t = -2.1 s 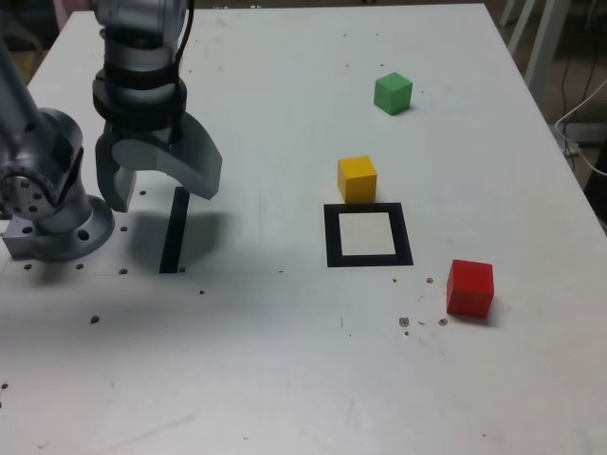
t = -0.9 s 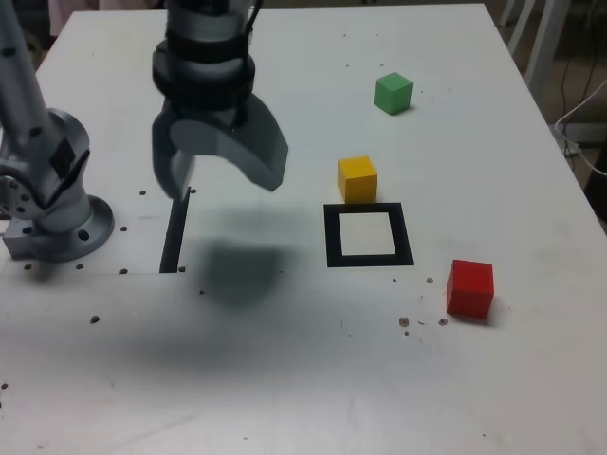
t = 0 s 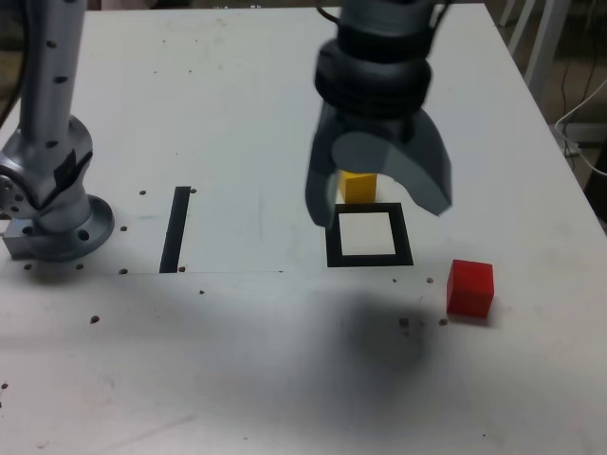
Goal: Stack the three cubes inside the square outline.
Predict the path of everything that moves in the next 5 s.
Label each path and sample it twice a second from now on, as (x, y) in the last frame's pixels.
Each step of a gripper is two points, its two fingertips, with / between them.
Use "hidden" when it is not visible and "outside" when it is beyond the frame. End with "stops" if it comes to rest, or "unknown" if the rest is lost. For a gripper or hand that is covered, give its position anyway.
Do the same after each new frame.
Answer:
red cube: (470, 288) (470, 288) (470, 288) (470, 288) (470, 288) (468, 288) (449, 269) (389, 211) (369, 207) (364, 215) (363, 217)
gripper: (430, 230)/(330, 209) (481, 265)/(381, 243) (519, 293)/(420, 271) (522, 307)/(430, 283) (490, 320)/(439, 305) (469, 311)/(441, 303) (458, 291)/(431, 282) (399, 230)/(371, 223) (375, 227)/(350, 221) (374, 234)/(349, 228) (384, 236)/(348, 228)

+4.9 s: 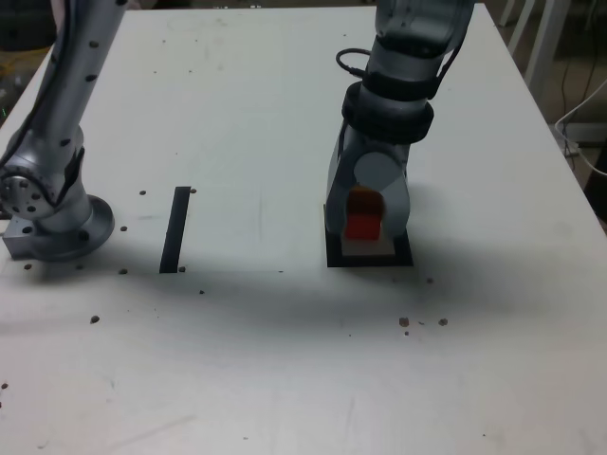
yellow cube: (357, 180) (357, 180) (357, 180) (357, 180) (358, 180) (358, 179) (354, 178) (360, 178) (365, 179) (363, 188) (363, 194)
gripper: (374, 234)/(349, 228) (413, 245)/(343, 228) (404, 203)/(325, 190) (398, 182)/(326, 173) (361, 188)/(338, 184) (359, 189)/(338, 185) (357, 185)/(336, 181) (368, 171)/(345, 167) (371, 188)/(348, 183) (369, 198)/(346, 192) (413, 212)/(337, 192)

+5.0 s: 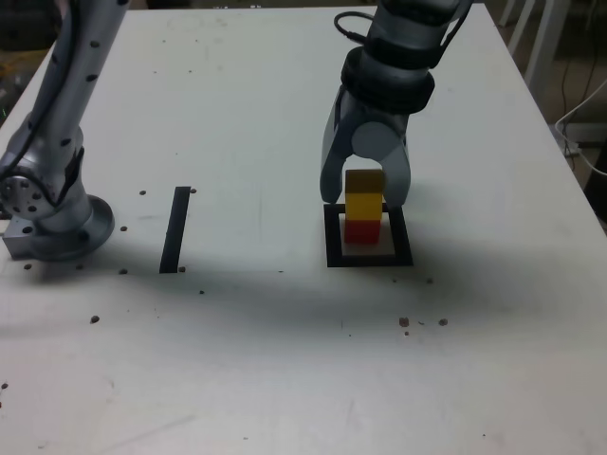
green cube: hidden hidden (393, 94) (393, 94) (393, 94) (393, 94) (395, 95) (395, 97) (389, 97) (368, 105) (349, 128)
gripper: (413, 212)/(337, 192) (416, 196)/(337, 178) (417, 125)/(343, 118) (417, 84)/(352, 86) (433, 85)/(373, 90) (421, 103)/(383, 106) (402, 104)/(386, 106) (402, 105)/(385, 107) (396, 109)/(376, 108) (382, 111)/(357, 109) (360, 149)/(334, 145)

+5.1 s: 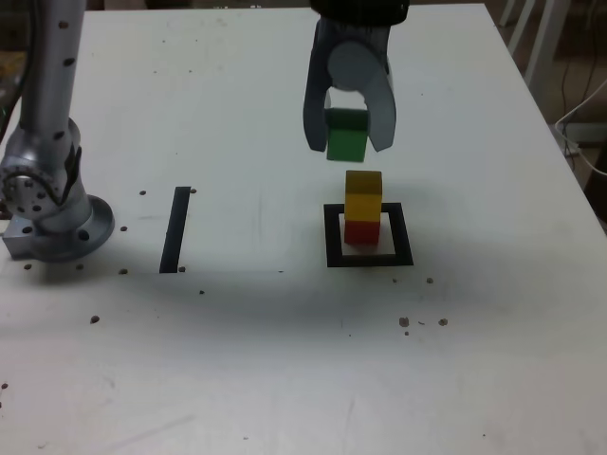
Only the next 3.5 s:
green cube: (346, 135) (361, 152) (366, 157) (368, 164) stops
gripper: (360, 154)/(334, 151) (374, 168)/(348, 165) (380, 174)/(354, 171) (431, 181)/(349, 173) (429, 159)/(338, 153) (348, 143)/(259, 137) (281, 186)/(201, 182) (235, 208)/(156, 198)

